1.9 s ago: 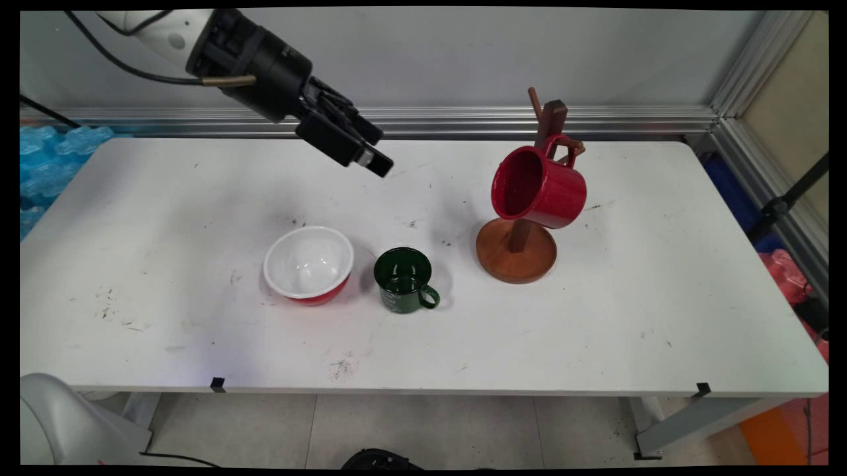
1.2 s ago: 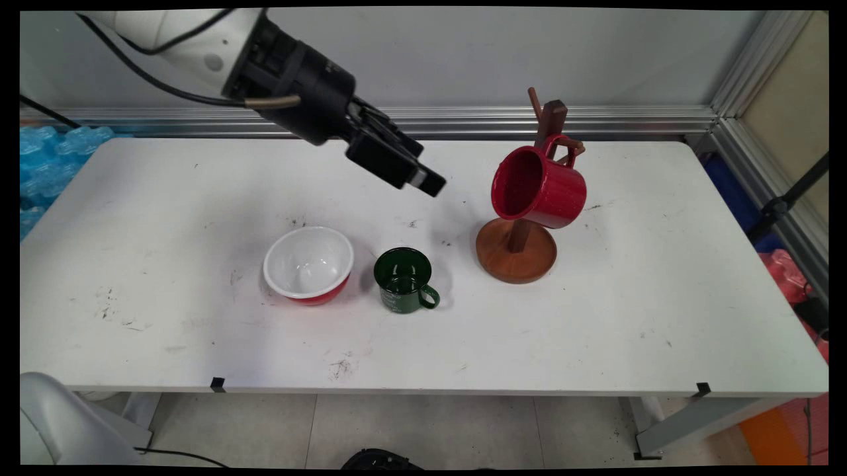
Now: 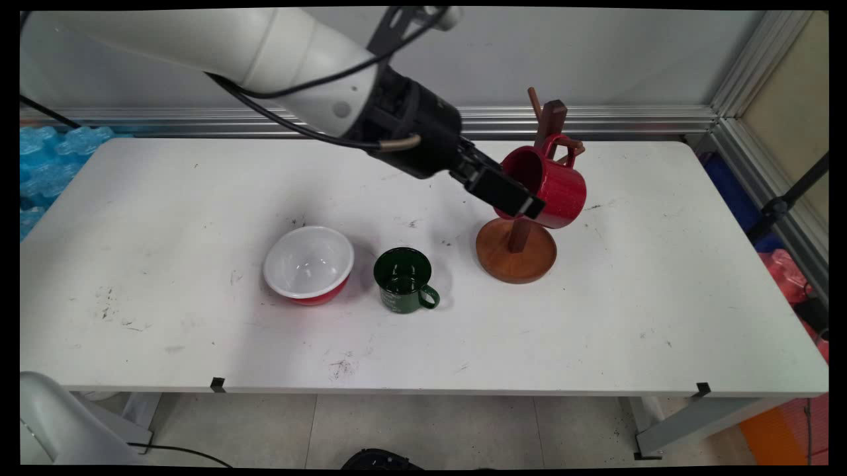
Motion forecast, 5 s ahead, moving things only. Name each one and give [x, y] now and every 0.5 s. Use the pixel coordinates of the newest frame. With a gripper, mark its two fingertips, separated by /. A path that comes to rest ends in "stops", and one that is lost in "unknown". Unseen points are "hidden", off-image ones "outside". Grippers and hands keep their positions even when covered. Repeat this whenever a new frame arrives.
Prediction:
red mug: [540, 185] [540, 185] [540, 185] [540, 185] [541, 185] [541, 183] [539, 181] [544, 184] [550, 190] [540, 193] [524, 193]
robot gripper: [540, 212]/[508, 172] [558, 216]/[525, 175] [577, 219]/[541, 179] [590, 222]/[554, 182] [573, 211]/[558, 195] [565, 210]/[555, 198] [560, 210]/[551, 198] [565, 214]/[555, 201] [571, 221]/[560, 208] [560, 225]/[550, 212] [542, 226]/[533, 213]

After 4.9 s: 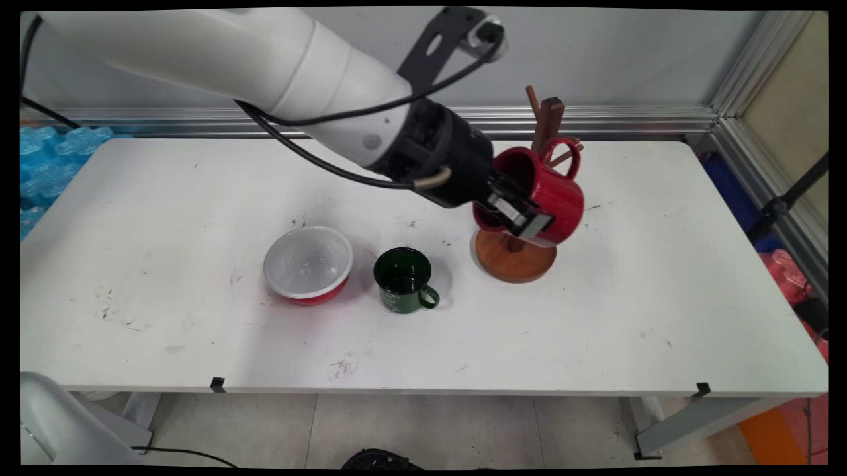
red mug: [529, 196] [486, 177] [445, 154] [412, 131] [397, 128] [388, 131] [387, 146] [385, 164] [385, 180] [386, 189] [388, 197]
robot gripper: [548, 229]/[539, 216] [498, 209]/[493, 197] [450, 184]/[449, 173] [410, 160]/[411, 151] [392, 156]/[394, 146] [381, 158]/[384, 148] [381, 172]/[383, 162] [381, 188]/[382, 178] [384, 202]/[384, 192] [388, 211]/[387, 200] [393, 217]/[391, 205]

